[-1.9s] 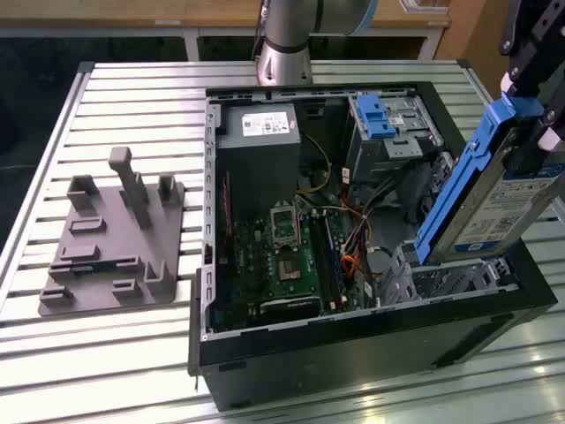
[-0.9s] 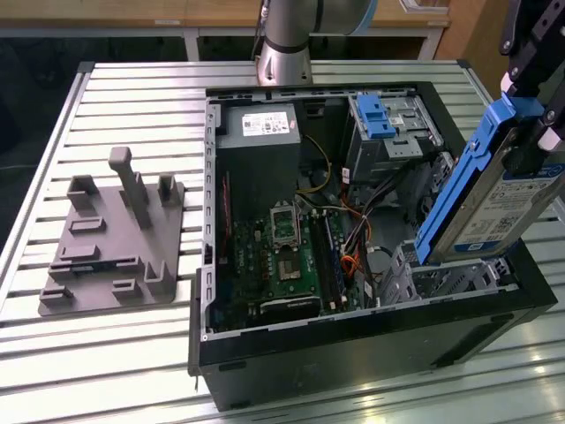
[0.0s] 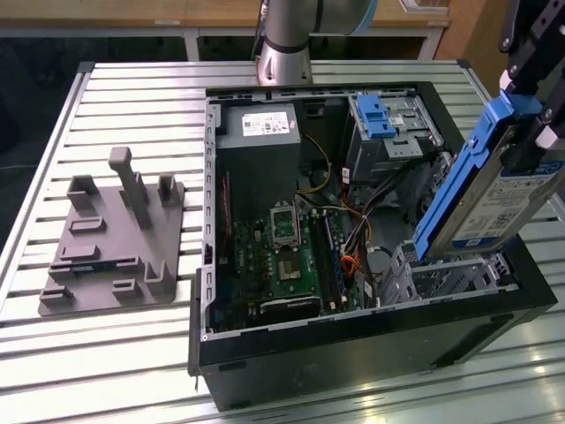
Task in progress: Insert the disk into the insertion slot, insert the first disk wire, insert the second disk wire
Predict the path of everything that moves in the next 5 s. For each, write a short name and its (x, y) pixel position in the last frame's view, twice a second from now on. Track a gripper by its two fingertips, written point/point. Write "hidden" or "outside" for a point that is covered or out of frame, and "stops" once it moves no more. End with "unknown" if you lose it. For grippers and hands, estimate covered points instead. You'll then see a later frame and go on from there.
hard disk in blue caddy: (498, 180) (495, 174) (493, 170) (493, 170) (496, 169) (501, 168) (507, 167) (510, 167) stops
gripper: (497, 124)/(516, 146) (494, 120)/(512, 143) (492, 116)/(510, 140) (492, 116)/(510, 140) (493, 116)/(511, 139) (496, 115)/(514, 138) (503, 112)/(521, 136) (507, 112)/(525, 135) stops

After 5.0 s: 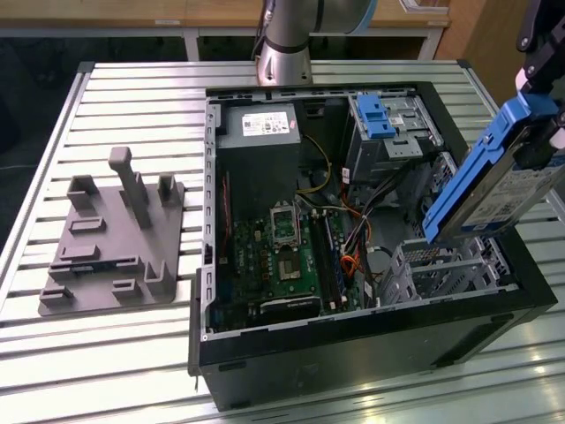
hard disk in blue caddy: (511, 170) (509, 172) (507, 174) (505, 176) (502, 178) (499, 181) (497, 184) (496, 185) stops
gripper: (508, 115)/(527, 138) (509, 117)/(527, 140) (509, 119)/(527, 142) (505, 121)/(523, 143) (501, 123)/(518, 145) (497, 127)/(514, 149) (495, 130)/(512, 152) (495, 131)/(512, 152) (494, 131)/(511, 153) stops

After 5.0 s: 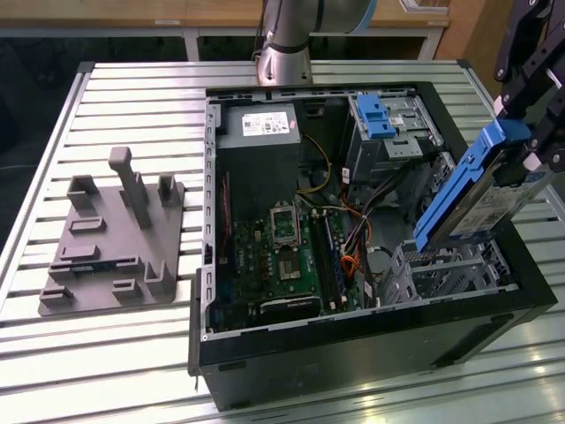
hard disk in blue caddy: (493, 187) (491, 190) (488, 192) (485, 195) (483, 197) (482, 199) (481, 199) (480, 200) (480, 202) stops
gripper: (492, 134)/(509, 156) (489, 137)/(506, 158) (487, 140)/(503, 162) (484, 143)/(499, 165) (482, 146)/(498, 167) (481, 148)/(497, 169) (481, 149)/(496, 170) (480, 150)/(495, 171) stops

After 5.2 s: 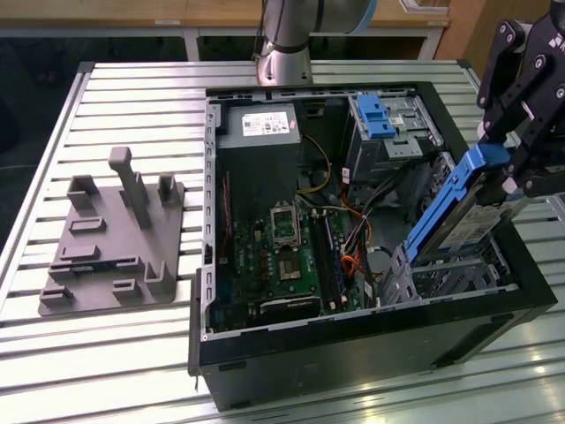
hard disk in blue caddy: (478, 205) (476, 207) (475, 209) (473, 211) (472, 214) (467, 220) (450, 245) (433, 270) (429, 275) stops
gripper: (478, 154)/(494, 175) (477, 156)/(492, 177) (476, 159)/(491, 180) (475, 161)/(489, 182) (473, 164)/(488, 185) (472, 168)/(486, 188) (470, 171)/(485, 192) (466, 164)/(490, 198) stops

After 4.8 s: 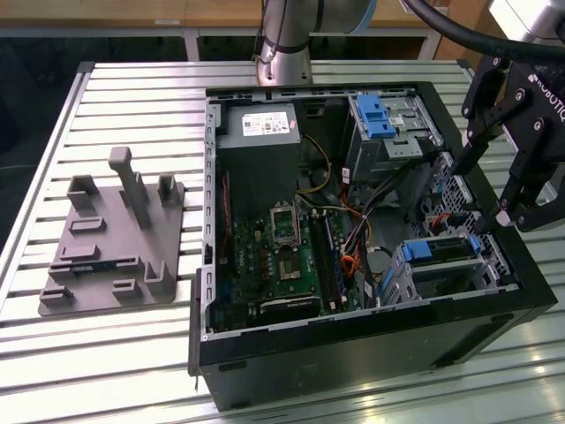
gripper: (465, 161)/(492, 200) (466, 161)/(493, 200) (470, 161)/(498, 199) (483, 159)/(511, 197) (495, 159)/(523, 195) (502, 166)/(523, 192) (501, 170)/(518, 192) (495, 169)/(512, 189) (485, 167)/(502, 186) (481, 171)/(497, 190) (476, 175)/(492, 194)

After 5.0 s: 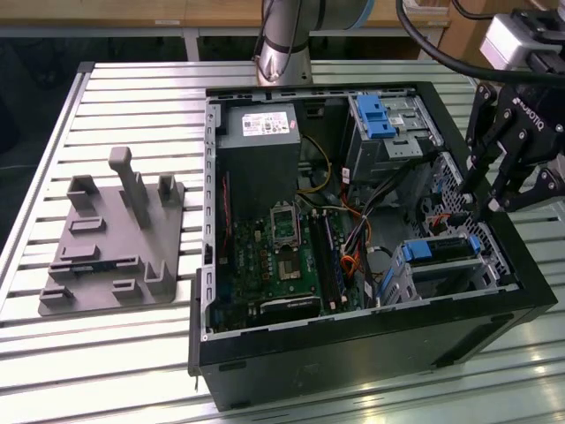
gripper: (476, 175)/(492, 194) (469, 173)/(484, 191) (466, 177)/(481, 194) (466, 180)/(481, 197) (467, 185)/(482, 202) (466, 190)/(481, 206) (464, 189)/(479, 205) (464, 189)/(479, 205) (464, 189)/(479, 205) (467, 193)/(475, 201) (467, 193)/(474, 201)

